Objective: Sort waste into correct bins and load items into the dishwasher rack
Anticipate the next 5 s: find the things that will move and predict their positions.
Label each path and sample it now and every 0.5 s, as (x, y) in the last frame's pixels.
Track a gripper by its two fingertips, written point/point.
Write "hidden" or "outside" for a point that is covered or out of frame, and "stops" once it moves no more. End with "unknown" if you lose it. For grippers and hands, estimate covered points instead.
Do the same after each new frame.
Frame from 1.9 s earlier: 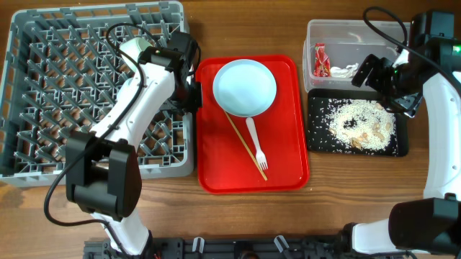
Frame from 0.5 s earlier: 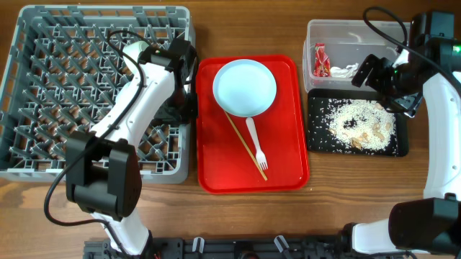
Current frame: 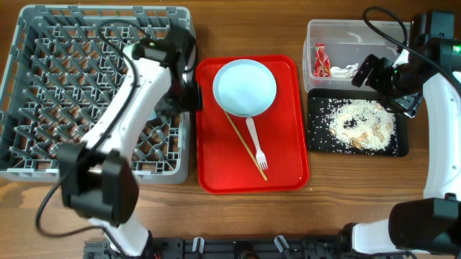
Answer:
white plastic fork: (256, 143) (256, 143) (257, 143) (260, 143) (263, 142) (258, 145) (244, 137) (184, 102) (177, 108) hidden hidden
robot's left gripper: (172, 112)/(198, 109) (221, 114)/(255, 106) (243, 141)/(273, 135) (249, 140)/(273, 136) (254, 146)/(267, 144) (257, 145)/(258, 145) (242, 134)/(242, 134) (180, 91)/(180, 91) (168, 91)/(183, 91) (193, 97)/(222, 95) (238, 139)/(264, 133)

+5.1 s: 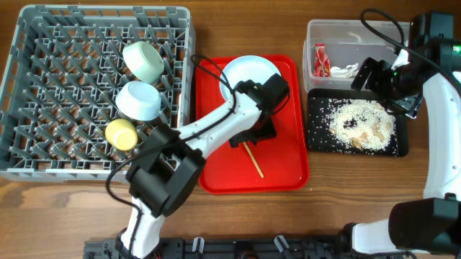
wooden chopstick: (243, 141) (243, 141) (245, 140) (223, 122) (194, 102) (176, 94) (172, 102) (171, 94) (171, 86) (171, 86) (171, 95)
light blue plate: (251, 84) (251, 84) (254, 84) (255, 83) (255, 83) (255, 83) (255, 83) (255, 83) (243, 89) (230, 95) (221, 85)
robot's left gripper: (238, 142)/(263, 136) (244, 145)/(255, 143) (249, 144)/(249, 144) (225, 127)/(225, 127) (175, 93)/(175, 93) (177, 90)/(178, 90) (167, 91)/(189, 93) (228, 67)/(255, 77) (250, 104)/(267, 116) (254, 117)/(254, 118) (257, 96)/(257, 96)

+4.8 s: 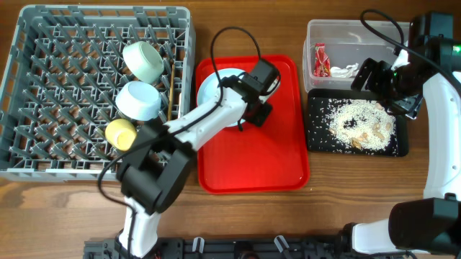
wooden chopstick: (171, 86) (170, 109) stops
light blue plate: (228, 97) (211, 66) (194, 68) (180, 70) stops
robot's left gripper: (255, 113)/(255, 113) (231, 62)/(231, 62) (190, 46)/(190, 46) (166, 55)/(186, 47) (127, 73)/(161, 60) (123, 117)/(158, 103) (118, 134)/(157, 128) stops
robot's right gripper: (353, 87)/(389, 107) (353, 87)/(389, 107) (353, 87)/(389, 107) (353, 87)/(389, 107) (308, 42)/(343, 47) (314, 74)/(350, 79) (327, 114)/(367, 114) (318, 111)/(355, 114) (325, 103)/(367, 95) (326, 128)/(371, 118) (317, 137)/(357, 127)

